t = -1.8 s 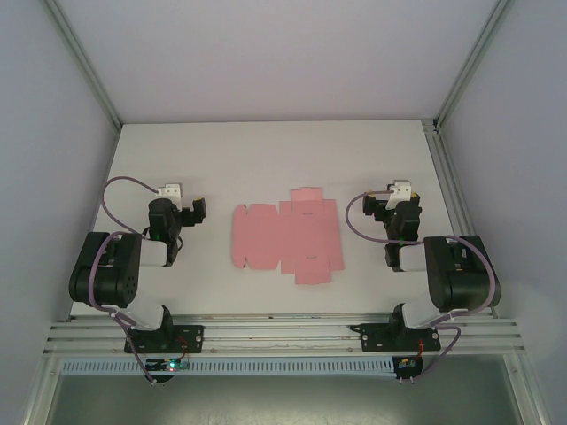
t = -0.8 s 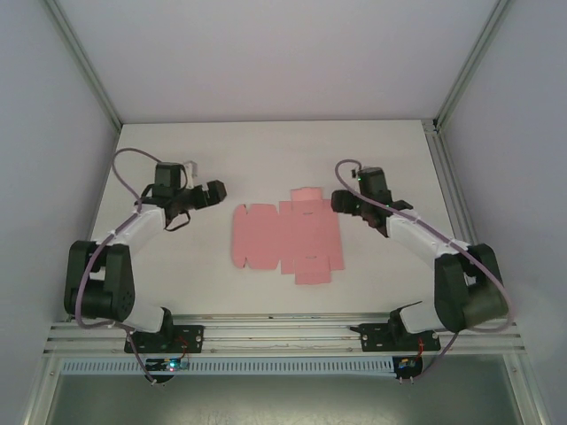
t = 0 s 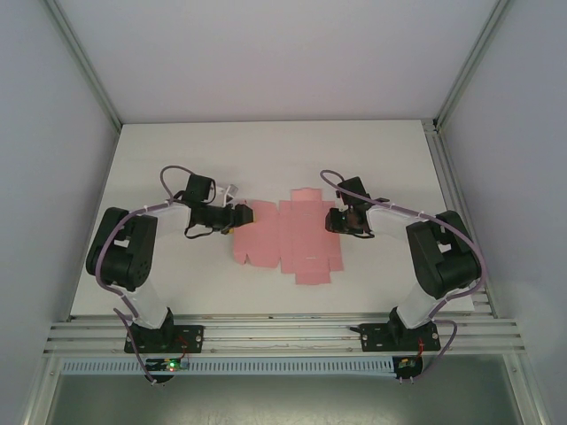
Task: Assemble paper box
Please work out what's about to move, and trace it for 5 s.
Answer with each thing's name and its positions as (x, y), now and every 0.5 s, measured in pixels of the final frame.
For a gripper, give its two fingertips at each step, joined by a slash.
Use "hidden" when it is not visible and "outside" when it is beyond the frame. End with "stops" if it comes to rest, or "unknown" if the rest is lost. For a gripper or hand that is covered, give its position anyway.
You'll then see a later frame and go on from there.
pink paper box: (290, 236) (299, 212) (297, 203) (289, 203) (282, 204) (282, 211) (285, 220) (283, 219) (282, 218) (284, 210) (281, 207)
robot's left gripper: (247, 223)/(257, 218) (255, 196)/(255, 196) (256, 197)/(257, 197) (251, 191)/(252, 191) (241, 187)/(250, 190) (202, 171)/(232, 167) (213, 172)/(240, 163) (238, 176)/(262, 171) (247, 179)/(271, 177) (221, 190)/(247, 186) (208, 204)/(232, 193)
robot's right gripper: (329, 224)/(337, 225) (333, 204)/(348, 206) (332, 212)/(339, 205) (336, 215)/(340, 209) (329, 217)/(329, 217) (314, 197)/(314, 197) (310, 185)/(310, 185) (305, 184)/(305, 184) (305, 184)/(305, 183) (309, 176)/(309, 176) (310, 181)/(310, 181)

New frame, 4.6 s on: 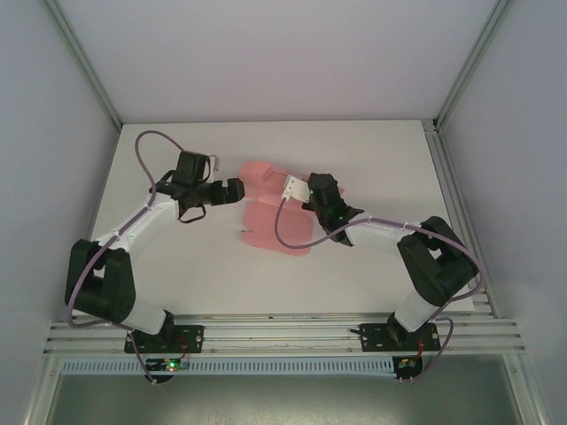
pink paper box: (285, 207) (280, 207) (278, 206) (278, 207) (277, 211) (280, 212) (283, 214) (289, 212) (292, 213) (295, 217) (297, 219)
robot's left gripper: (213, 192)/(240, 188) (214, 202)/(237, 191) (235, 199)/(254, 189) (240, 199)/(259, 190) (238, 198)/(258, 193) (238, 198)/(259, 194) (238, 194)/(265, 196) (210, 191)/(238, 187) (202, 183)/(228, 175) (248, 197)/(261, 199) (264, 204)/(274, 209)
robot's right gripper: (310, 177)/(310, 177) (309, 181)/(310, 180) (313, 181)/(314, 181) (317, 182)/(317, 181) (315, 183)/(315, 183) (315, 185)/(315, 184) (321, 187)/(321, 187) (310, 176)/(311, 175) (303, 178)/(303, 177) (305, 182)/(305, 182) (307, 187)/(307, 186)

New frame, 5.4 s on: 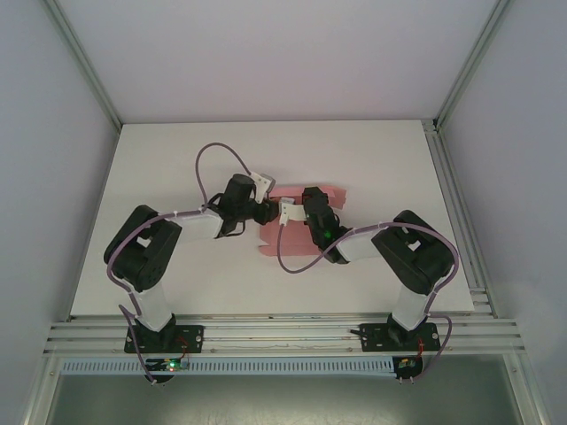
pink paper box: (298, 219) (297, 220) (293, 220) (290, 220) (283, 215) (281, 215) (263, 187) (265, 185) (266, 185) (262, 185) (263, 191)
robot's left gripper: (269, 199)/(280, 204) (271, 195)/(273, 195) (269, 196)/(271, 196) (269, 195)/(271, 196) (260, 183)/(262, 184) (256, 187)/(258, 187) (232, 172)/(233, 171) (237, 170)/(238, 170) (240, 171)/(242, 170) (234, 172)/(236, 172) (239, 174)/(241, 173)
robot's right gripper: (308, 189)/(308, 189) (309, 193)/(309, 193) (307, 193)/(307, 193) (310, 205)/(325, 177) (319, 191)/(344, 163) (307, 180)/(335, 160) (342, 167)/(376, 159) (322, 179)/(345, 177) (293, 169)/(314, 162) (288, 172)/(317, 159) (328, 178)/(360, 165)

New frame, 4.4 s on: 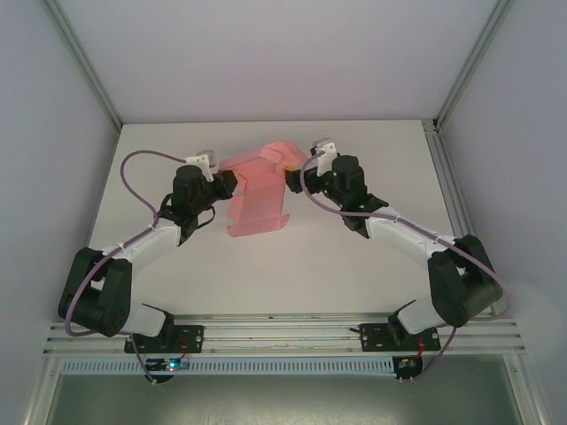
pink paper box: (261, 184) (262, 190) (264, 195) (260, 196) (255, 194) (254, 184) (255, 179) (258, 179) (262, 182) (265, 185) (266, 188)
robot's left gripper: (235, 172)/(236, 171) (239, 174)/(241, 174) (240, 176)/(242, 175) (239, 174)/(241, 174) (235, 174)/(237, 174) (224, 168)/(226, 168) (226, 165)/(228, 165) (227, 162)/(228, 161) (232, 149)/(233, 149) (241, 158)/(242, 158) (244, 165)/(245, 165)
robot's right gripper: (288, 168)/(316, 157) (311, 182)/(342, 166) (333, 166)/(350, 157) (289, 186)/(296, 177) (278, 180)/(291, 168) (298, 176)/(317, 173) (281, 175)/(290, 174) (286, 175)/(286, 175) (289, 167)/(290, 168) (332, 160)/(351, 156) (291, 179)/(299, 169)

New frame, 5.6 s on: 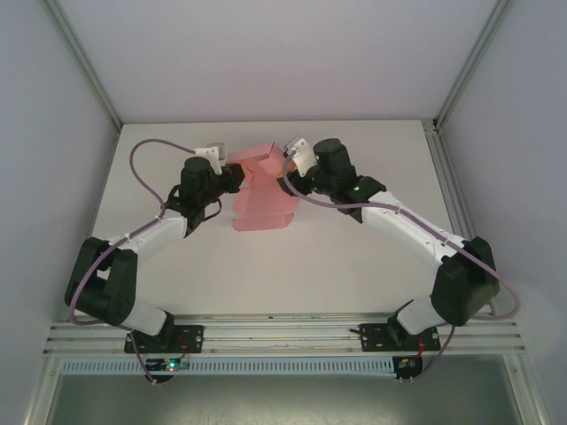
pink paper box: (264, 185) (270, 185) (275, 186) (274, 188) (250, 200) (259, 219) (267, 221) (267, 220) (264, 206) (260, 184) (272, 198)
robot's left gripper: (242, 165)/(243, 165) (255, 172)/(257, 171) (252, 169)/(253, 168) (248, 164)/(250, 164) (255, 173)/(255, 175) (285, 196)/(282, 210) (287, 179)/(291, 211) (175, 153)/(208, 150) (183, 183)/(214, 178) (202, 176)/(230, 176) (224, 172)/(248, 182)
robot's right gripper: (280, 175)/(293, 163) (303, 148)/(304, 148) (305, 145)/(306, 145) (285, 155)/(317, 141) (330, 166)/(355, 164) (334, 175)/(358, 177) (310, 167)/(331, 153) (287, 189)/(290, 164) (269, 180)/(268, 167) (290, 182)/(290, 182) (307, 174)/(307, 173)

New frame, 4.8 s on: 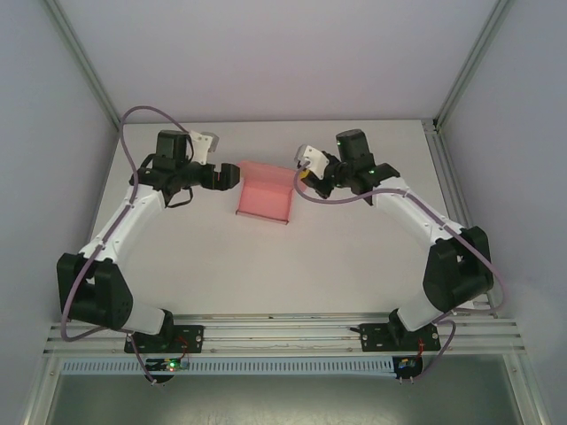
pink paper box: (267, 191) (280, 209) (280, 204) (282, 202) (284, 200) (287, 198) (289, 195) (291, 196) (288, 208) (283, 211) (283, 212)
robot's left gripper: (213, 165)/(239, 171) (235, 177)/(256, 190) (245, 184)/(255, 191) (242, 181)/(255, 192) (254, 178)/(262, 187) (260, 179)/(261, 179) (271, 173)/(272, 172) (270, 185)/(271, 185) (267, 210)/(276, 212) (241, 209)/(271, 214) (247, 192)/(272, 186)
robot's right gripper: (301, 175)/(302, 174) (304, 184)/(304, 184) (305, 186)/(306, 182) (310, 191)/(313, 181) (311, 184)/(312, 183) (311, 176)/(311, 175) (311, 172)/(311, 172) (311, 189)/(312, 189) (309, 217)/(309, 217) (307, 219)/(308, 219) (303, 226)/(316, 220)

